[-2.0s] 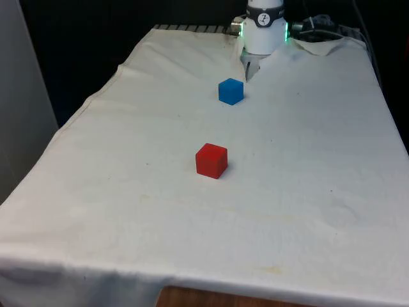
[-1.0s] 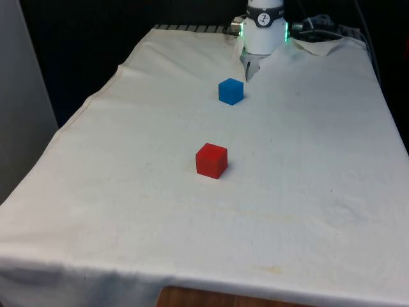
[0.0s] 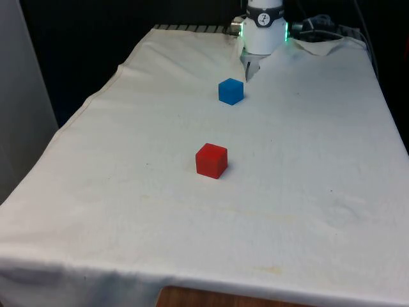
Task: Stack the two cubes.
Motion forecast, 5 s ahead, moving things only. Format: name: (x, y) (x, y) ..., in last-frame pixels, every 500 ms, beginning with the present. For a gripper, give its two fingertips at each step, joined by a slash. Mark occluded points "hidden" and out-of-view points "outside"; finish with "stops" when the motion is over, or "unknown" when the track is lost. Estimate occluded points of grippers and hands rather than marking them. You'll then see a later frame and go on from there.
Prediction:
black robot gripper: outside outside (234, 15)/(277, 10) (231, 21)/(273, 18) (226, 32)/(266, 30) (223, 43)/(261, 42) (223, 52)/(260, 52) (224, 57)/(259, 60) (224, 62)/(257, 67) (223, 68)/(255, 74) (222, 75)/(252, 82)

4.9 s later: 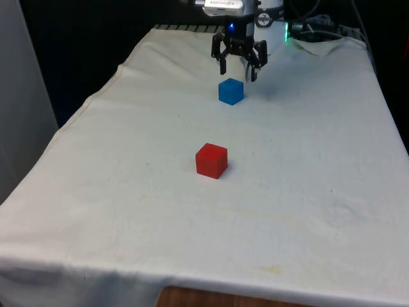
blue cube: (231, 91) (231, 91) (231, 91) (231, 91) (231, 92) (228, 84) (225, 74) (222, 69) (220, 65) (217, 63) (212, 66)
black robot gripper: (223, 74)/(253, 81) (220, 79)/(249, 88) (218, 83)/(246, 91) (222, 86)/(241, 94) (223, 87)/(240, 95) (219, 79)/(237, 87) (216, 68)/(235, 76) (213, 64)/(233, 72) (210, 60)/(231, 68) (206, 58)/(229, 66) (200, 61)/(225, 69)

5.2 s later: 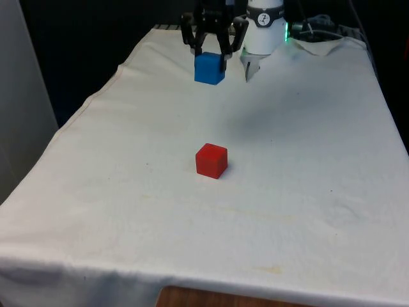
blue cube: (210, 68) (204, 76) (201, 85) (204, 95) (210, 105) (216, 114) (218, 122) (216, 124) (212, 131) (212, 138) (213, 142)
black robot gripper: (198, 63)/(223, 71) (192, 72)/(218, 80) (188, 82)/(215, 89) (189, 93)/(219, 99) (195, 104)/(225, 108) (201, 115)/(231, 117) (203, 123)/(233, 124) (201, 125)/(231, 126) (198, 133)/(227, 134) (197, 140)/(226, 141) (197, 141)/(231, 143)

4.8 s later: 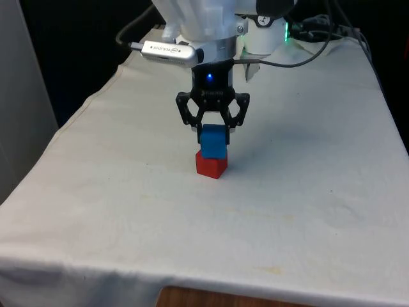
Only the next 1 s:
black robot gripper: (199, 143)/(228, 144) (193, 139)/(235, 141) (190, 132)/(238, 133)

